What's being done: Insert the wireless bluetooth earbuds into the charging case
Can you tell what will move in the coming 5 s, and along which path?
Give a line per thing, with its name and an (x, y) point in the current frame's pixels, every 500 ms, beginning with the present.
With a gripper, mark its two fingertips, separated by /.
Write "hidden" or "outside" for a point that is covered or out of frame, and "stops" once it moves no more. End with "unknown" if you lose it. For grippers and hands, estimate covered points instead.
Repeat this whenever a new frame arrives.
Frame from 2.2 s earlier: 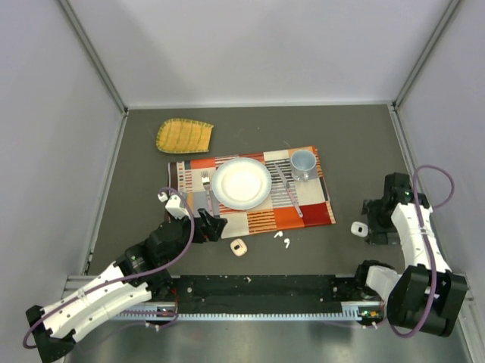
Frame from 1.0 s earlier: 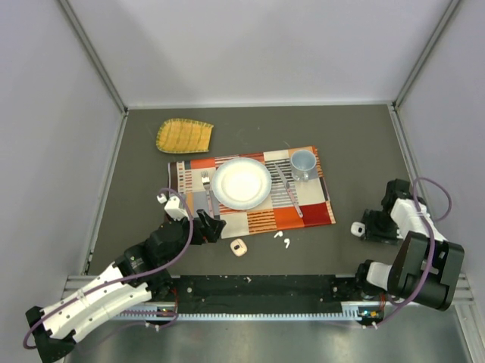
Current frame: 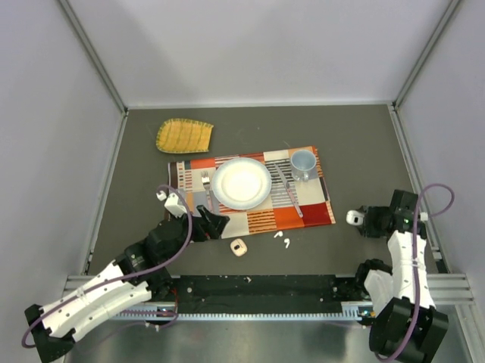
white charging case: (355, 218) (340, 204) (307, 194) (279, 189) (269, 185) (268, 185) (268, 185) (268, 185) (269, 185) (264, 187) (251, 193)
robot's left gripper: (207, 219)/(227, 217) (223, 210)/(241, 212) (242, 199)/(260, 205) (254, 189)/(272, 199) (257, 183)/(275, 195) (263, 185)/(277, 195) (267, 186)/(276, 192) (268, 183)/(278, 190) (273, 185)/(278, 188) (269, 187)/(274, 192) (255, 191)/(258, 197)
robot's right gripper: (358, 213)/(358, 225) (341, 198)/(341, 210) (310, 184)/(310, 195) (276, 181)/(276, 192) (271, 176)/(270, 187) (270, 177)/(269, 188) (270, 178)/(269, 189) (271, 179)/(270, 190) (272, 179)/(271, 190) (278, 174)/(278, 194) (272, 177)/(280, 188)

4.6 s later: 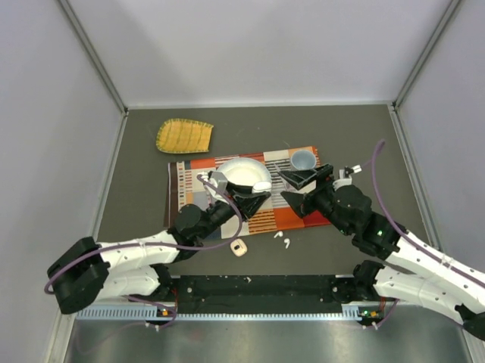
white charging case: (261, 188) (248, 195) (248, 200) (250, 199) (250, 198) (250, 197) (250, 197) (250, 197) (250, 196) (251, 196) (243, 196)
robot's left gripper: (265, 187)/(269, 192) (252, 195)/(255, 200) (254, 201)/(256, 207) (254, 197)/(257, 203) (256, 196)/(258, 202) (255, 195)/(258, 202) (256, 195)/(258, 201) (256, 194)/(260, 202) (256, 193)/(259, 200) (257, 193)/(260, 199) (249, 194)/(252, 201)
robot's right gripper: (280, 172)/(282, 191) (268, 179)/(278, 185) (254, 190)/(265, 193) (247, 193)/(252, 205) (249, 194)/(249, 204) (251, 191)/(250, 201) (251, 192)/(250, 201) (250, 192)/(249, 202) (250, 191)/(249, 201) (250, 190)/(249, 200) (261, 181)/(266, 193)

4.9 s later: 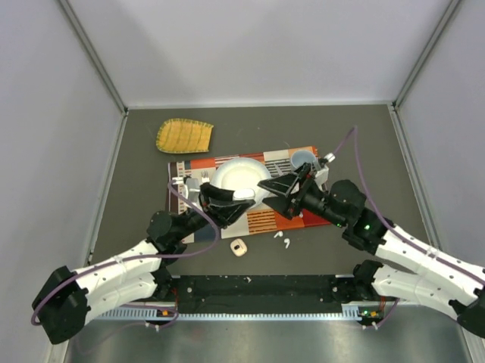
white charging case: (243, 195) (238, 203) (236, 207) (236, 209) (236, 210) (231, 210) (228, 208) (224, 206) stops
robot's left gripper: (251, 193)/(254, 199) (244, 201)/(246, 209) (245, 204)/(247, 212) (247, 206)/(248, 214) (245, 212)/(246, 220) (241, 212)/(243, 220) (237, 209)/(239, 216) (234, 206)/(236, 213) stops
robot's right gripper: (260, 183)/(263, 198) (254, 192)/(267, 185) (245, 209)/(260, 199) (245, 206)/(261, 197) (246, 196)/(264, 189) (267, 190)/(288, 188) (282, 211)/(307, 214) (295, 223)/(320, 226) (292, 232)/(313, 235) (288, 237)/(303, 239) (283, 239)/(296, 241)

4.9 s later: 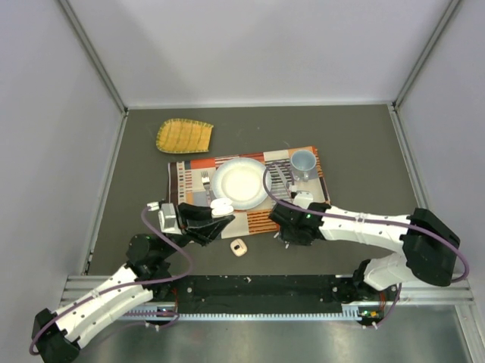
white charging case: (221, 207) (222, 207) (222, 207) (223, 206) (224, 206) (224, 206) (224, 205) (226, 203) stops
white earbud: (286, 243) (286, 243) (286, 243) (286, 243) (286, 243) hidden hidden hidden hidden (246, 186) (236, 195)
robot's left gripper: (231, 208)/(234, 215) (231, 208)/(234, 215) (231, 207)/(234, 214) (232, 207)/(234, 214) (232, 208)/(235, 214) (233, 208)/(236, 214) (233, 208)/(236, 214) (234, 205)/(237, 211) (236, 204)/(239, 210) stops
robot's right gripper: (284, 239)/(297, 241) (283, 241)/(295, 242) (281, 239)/(292, 240) (283, 239)/(291, 240) (286, 239)/(291, 240) (288, 239)/(291, 240) (287, 226)/(290, 226) (285, 195)/(288, 194) (262, 183)/(265, 182) (247, 186)/(250, 184) (237, 195)/(240, 193)

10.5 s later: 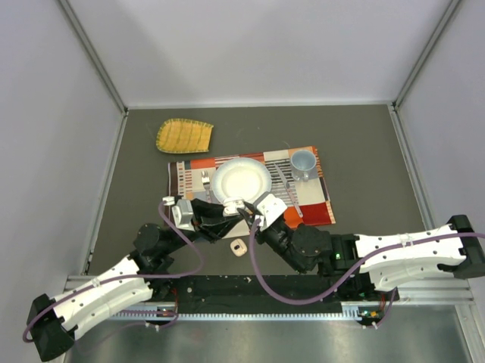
white charging case: (233, 206) (233, 206) (230, 203) (229, 203) (230, 203) (230, 205) (229, 204) (226, 205) (222, 205) (219, 204) (218, 203)
white earbud: (239, 203) (238, 203) (236, 200) (235, 200) (235, 200) (236, 202) (234, 202) (231, 203) (226, 203) (223, 203) (222, 203)
robot's left gripper: (240, 206)/(243, 213) (240, 206)/(243, 213) (238, 203)/(242, 210) (238, 202)/(241, 210) (238, 203)/(241, 210) (239, 205)/(242, 212) (240, 205)/(243, 213) (234, 203)/(238, 211) (230, 203)/(233, 211) stops
robot's right gripper: (240, 207)/(243, 204) (236, 209)/(244, 203) (240, 210)/(261, 192) (254, 199)/(269, 190) (244, 207)/(252, 201) (241, 207)/(249, 201) (241, 206)/(251, 199) (274, 182)/(296, 180) (280, 205)/(300, 212) (285, 223)/(297, 234) (287, 232)/(294, 241)

